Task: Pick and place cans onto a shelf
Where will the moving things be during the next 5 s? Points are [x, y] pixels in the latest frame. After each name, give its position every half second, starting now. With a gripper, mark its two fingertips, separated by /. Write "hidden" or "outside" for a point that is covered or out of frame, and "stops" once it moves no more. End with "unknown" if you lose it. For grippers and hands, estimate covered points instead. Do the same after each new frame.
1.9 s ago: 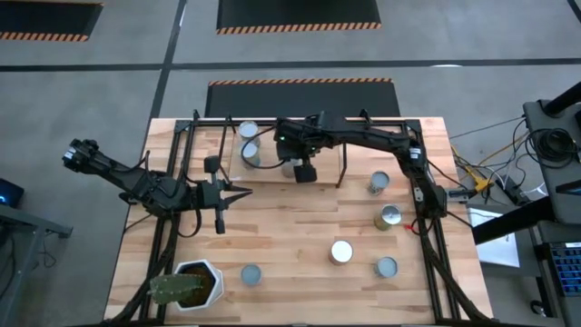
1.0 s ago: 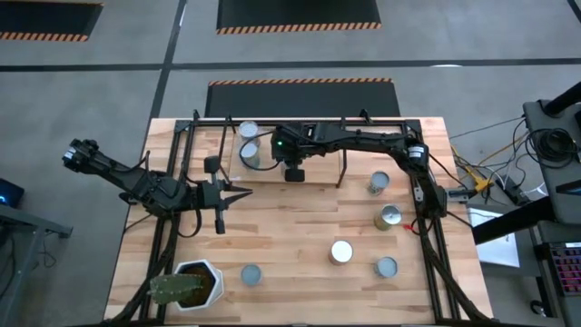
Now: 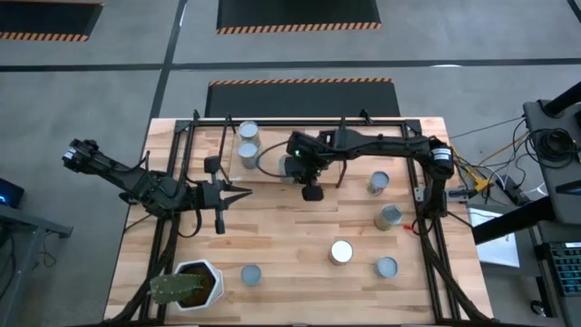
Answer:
tin can with white label: [288, 167] [287, 166] [284, 164] [281, 162] [279, 160] [276, 155] [273, 149] [277, 147] stops
robot's right gripper: [295, 183]/[295, 183] [299, 156]/[299, 156] [299, 165]/[299, 165] [290, 150]/[290, 150] [273, 148]/[273, 148] [274, 157]/[274, 157] [272, 144]/[272, 144] [272, 143]/[272, 143] [273, 140]/[273, 140] [282, 155]/[282, 155] [288, 142]/[288, 142]

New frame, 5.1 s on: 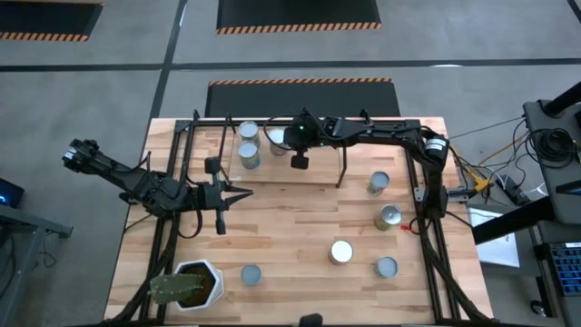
robot's left gripper: [253, 191]/[253, 191] [253, 191]/[253, 191] [253, 191]/[253, 191] [253, 191]/[253, 191] [253, 191]/[253, 191] [253, 191]/[253, 191] [253, 191]/[253, 191] [258, 195]/[258, 195] [272, 210]/[272, 210] [263, 257]/[263, 257] [253, 274]/[253, 278]
robot's right gripper: [287, 141]/[287, 141] [284, 137]/[284, 137] [282, 133]/[282, 133] [279, 147]/[279, 147] [272, 142]/[272, 142] [273, 140]/[273, 140] [279, 152]/[279, 152] [304, 190]/[304, 190] [324, 193]/[324, 193] stops

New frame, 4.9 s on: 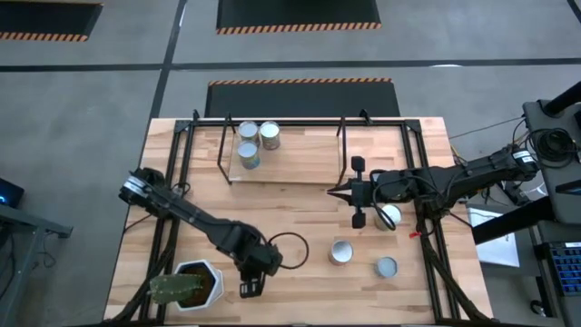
robot's left gripper: [255, 274]/[255, 276] [252, 265]/[253, 284] [252, 265]/[254, 288] [252, 265]/[255, 288] [251, 264]/[254, 287] [251, 263]/[255, 285] [250, 262]/[252, 280] [267, 233]/[267, 252] [284, 183]/[287, 201] [297, 162]/[300, 178] [299, 163]/[300, 179]
robot's right gripper: [327, 192]/[327, 192] [327, 192]/[327, 192] [327, 192]/[327, 192] [326, 191]/[326, 191] [326, 191]/[326, 191] [326, 191]/[326, 191] [327, 191]/[327, 191] [337, 190]/[337, 190] [347, 190]/[347, 190] stops

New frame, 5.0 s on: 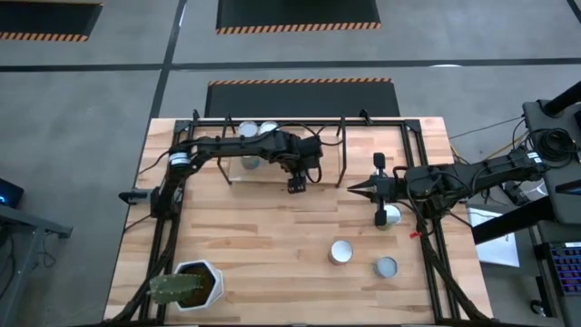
robot's left gripper: [299, 163]/[300, 179] [299, 162]/[300, 179] [303, 165]/[303, 183] [293, 185]/[292, 188] [291, 169]/[291, 169] [300, 166]/[300, 166] [303, 155]/[303, 155] [299, 161]/[299, 161] [302, 169]/[302, 169] [305, 163]/[305, 163] [308, 199]/[308, 199]

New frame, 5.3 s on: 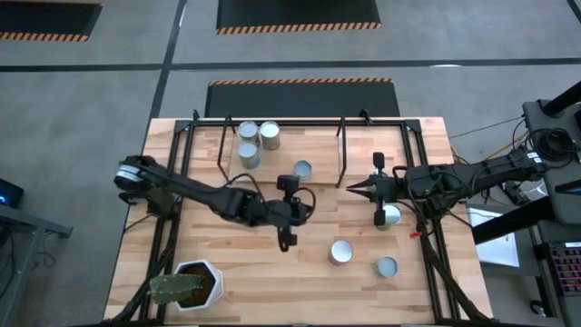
robot's left gripper: [313, 206]/[313, 206] [310, 189]/[310, 189] [307, 182]/[307, 182] [304, 179]/[304, 179] [305, 181]/[305, 181] [300, 203]/[300, 203] [277, 199]/[277, 199] [276, 199]/[276, 199] [275, 192]/[275, 192] stops
robot's right gripper: [346, 189]/[346, 189] [346, 189]/[346, 189] [346, 189]/[346, 189] [346, 189]/[346, 189] [346, 189]/[346, 189] [350, 182]/[350, 182] [391, 180]/[391, 180] [387, 175]/[387, 175] [377, 179]/[388, 172] [372, 183]/[389, 172] [371, 184]/[388, 173]

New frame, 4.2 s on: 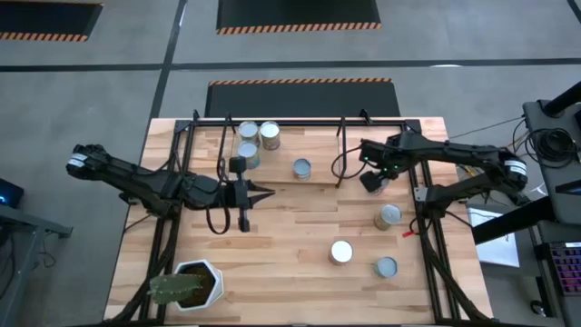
tin can with colourful label: [379, 183] [378, 183] [378, 183] [378, 183] [376, 154] [357, 130] [323, 155] [321, 163] stops
robot's right gripper: [374, 182]/[390, 172] [371, 183]/[388, 171] [371, 185]/[387, 174] [373, 186]/[385, 177] [378, 164]/[393, 155] [359, 130]/[373, 119] [328, 163]/[333, 146] [322, 171]/[325, 155] stops

